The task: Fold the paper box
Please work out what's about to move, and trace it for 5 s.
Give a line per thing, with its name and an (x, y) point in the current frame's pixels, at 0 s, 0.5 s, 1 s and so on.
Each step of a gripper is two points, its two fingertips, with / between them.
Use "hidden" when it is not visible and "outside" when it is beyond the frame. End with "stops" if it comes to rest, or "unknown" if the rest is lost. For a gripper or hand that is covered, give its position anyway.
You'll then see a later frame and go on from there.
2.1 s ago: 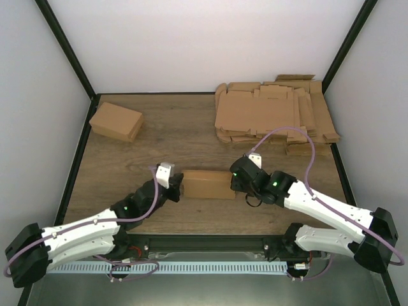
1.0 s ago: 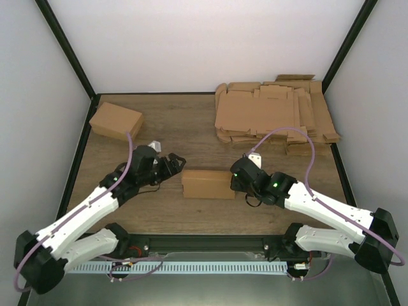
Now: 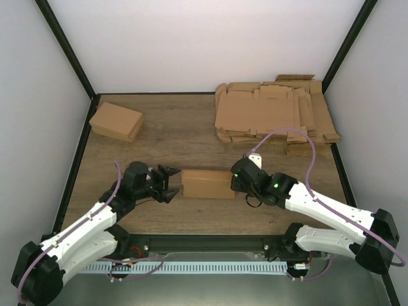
brown cardboard box: (208, 184) (208, 184) (208, 184) (208, 184) (208, 184) (207, 186) (206, 189) (205, 191) stops
robot's left gripper: (179, 189)/(180, 170) (181, 187)/(182, 168) (182, 185)/(183, 165) (184, 178)/(185, 169) stops
robot's right gripper: (237, 178)/(237, 178) (237, 178)/(237, 178) (237, 178)/(237, 178) (236, 178)/(237, 178) (233, 183)/(242, 183) (232, 178)/(248, 180) (231, 182)/(234, 183) (228, 194)/(231, 194) (218, 195)/(222, 193) (219, 196)/(223, 194) (216, 202)/(219, 200)

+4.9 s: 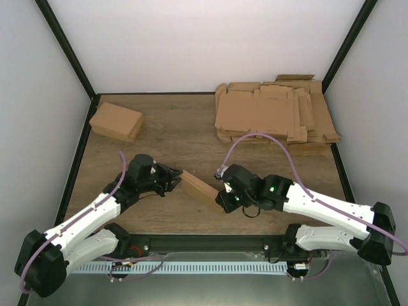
robot's left gripper: (181, 178)/(182, 172) (181, 178)/(182, 172) (181, 177)/(182, 172) (178, 180)/(181, 168) (177, 161)/(177, 161) (183, 167)/(183, 167) (184, 166)/(184, 166) (181, 163)/(182, 163) (179, 170)/(179, 170) stops
robot's right gripper: (216, 201)/(220, 199) (216, 200)/(221, 198) (224, 205)/(225, 205) (225, 203)/(225, 203) (225, 201)/(226, 200) (225, 200)/(226, 200) (221, 197)/(222, 197) stops

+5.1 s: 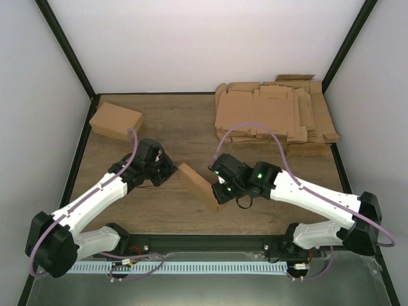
brown cardboard box: (200, 187) (202, 187) (203, 188) (202, 187) (202, 187) (203, 188) (203, 187) (202, 187) (201, 179) (196, 162) (188, 161)
robot's left gripper: (176, 169)/(176, 168) (181, 166)/(182, 166) (190, 169)/(190, 169) (194, 172)/(194, 172) (201, 177)/(201, 176) (202, 179)/(202, 179) (163, 154)/(170, 148) (151, 161)/(163, 152) (142, 162)/(155, 152) (145, 167)/(157, 152) (152, 170)/(151, 149)
robot's right gripper: (215, 192)/(216, 192) (203, 182)/(204, 181) (199, 177)/(199, 177) (199, 179)/(199, 179) (205, 185)/(205, 185) (209, 191)/(212, 189) (197, 183)/(214, 169) (201, 187)/(212, 177) (202, 188)/(207, 183) (197, 169)/(201, 162) (191, 167)/(195, 160)

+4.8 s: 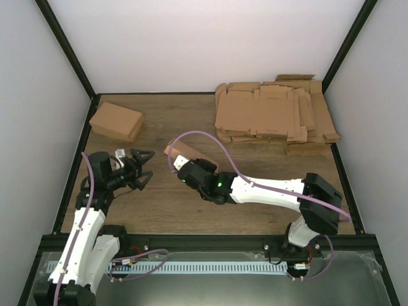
brown cardboard box: (191, 160) (183, 163) (179, 165) (177, 166) (153, 140) (137, 129) (122, 119) (114, 113) (112, 111) (110, 112) (110, 117)
robot's left gripper: (152, 173)/(154, 152) (155, 170)/(154, 148) (159, 169)/(158, 154) (158, 169)/(158, 161) (136, 146)/(136, 139) (109, 119)/(110, 113) (89, 117)/(91, 112) (93, 111)/(93, 106) (90, 110)/(91, 106) (83, 118)/(88, 103) (53, 132)/(67, 112)
robot's right gripper: (193, 166)/(197, 160) (186, 171)/(189, 164) (180, 173)/(182, 166) (178, 175)/(181, 164) (174, 173)/(188, 149) (181, 190)/(194, 165) (184, 194)/(195, 168) (182, 198)/(192, 172) (181, 199)/(190, 174) stops

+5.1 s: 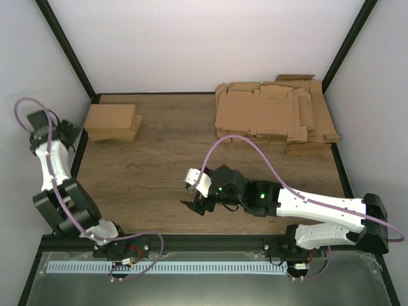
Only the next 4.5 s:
robot's left gripper: (64, 144)/(73, 128) (88, 151)/(88, 151) (83, 149)/(83, 148) (84, 138)/(84, 138) (84, 127)/(84, 127) (87, 124)/(87, 124) (92, 136)/(94, 131) (105, 148)/(124, 139) (103, 155)/(125, 148) (108, 142)/(131, 138)
robot's right gripper: (181, 201)/(190, 176) (182, 201)/(192, 176) (184, 202)/(192, 177) (180, 201)/(189, 177) (178, 201)/(187, 176) (180, 195)/(190, 172) (207, 145)/(230, 133) (254, 147)/(277, 144) (262, 144)/(285, 142) (264, 144)/(286, 142)

